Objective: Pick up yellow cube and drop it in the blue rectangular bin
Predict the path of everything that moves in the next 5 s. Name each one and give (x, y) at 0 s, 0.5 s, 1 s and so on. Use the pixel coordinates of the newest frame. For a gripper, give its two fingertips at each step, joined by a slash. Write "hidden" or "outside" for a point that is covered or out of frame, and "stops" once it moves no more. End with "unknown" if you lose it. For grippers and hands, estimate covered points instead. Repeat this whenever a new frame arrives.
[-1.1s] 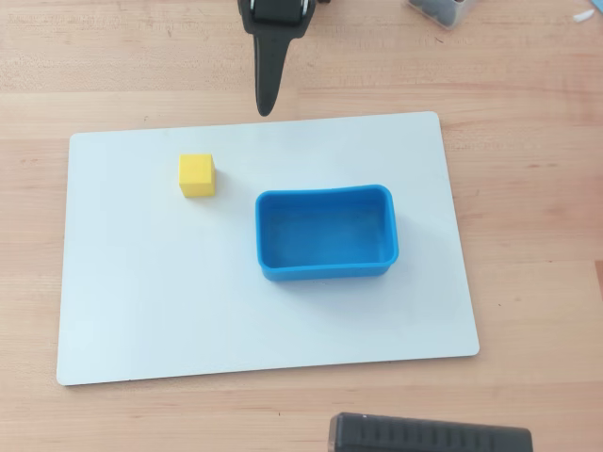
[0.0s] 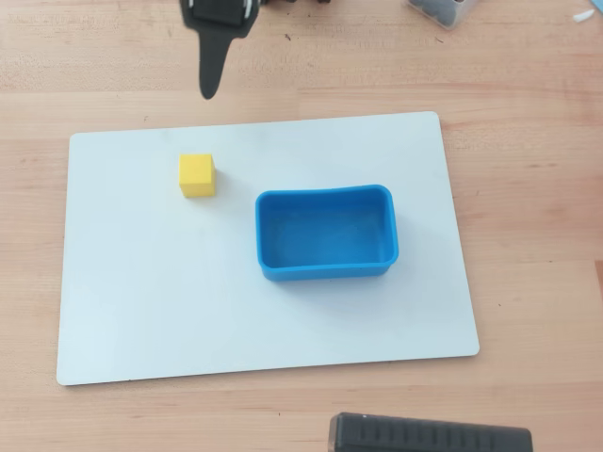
yellow cube: (197, 175) (197, 175) (197, 175) (197, 175) (196, 172) (196, 163) (229, 158) (284, 170) (313, 203) (333, 222) (337, 221)
gripper: (208, 99)/(208, 99) (201, 132)/(201, 132) (201, 148)/(202, 169) (203, 149)/(202, 179) (207, 160)/(206, 190) (206, 161)/(205, 178) (236, 145)/(236, 162) (301, 161)/(306, 177) (324, 187)/(330, 204) (325, 191)/(332, 215) (292, 150)/(293, 156)

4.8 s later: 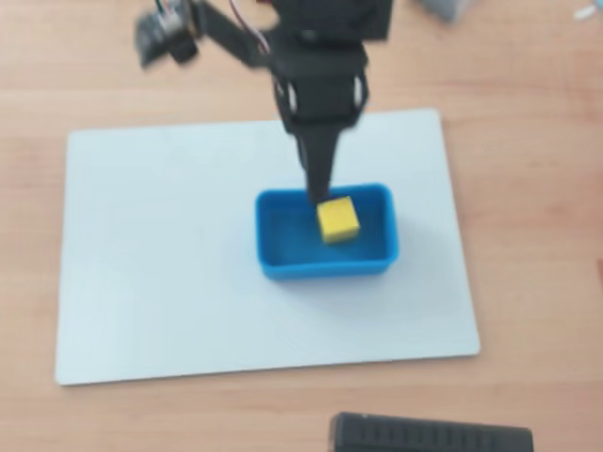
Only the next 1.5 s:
gripper: (313, 179)/(317, 197) (275, 119)/(275, 119) (267, 114)/(267, 114) (270, 119)/(270, 119)

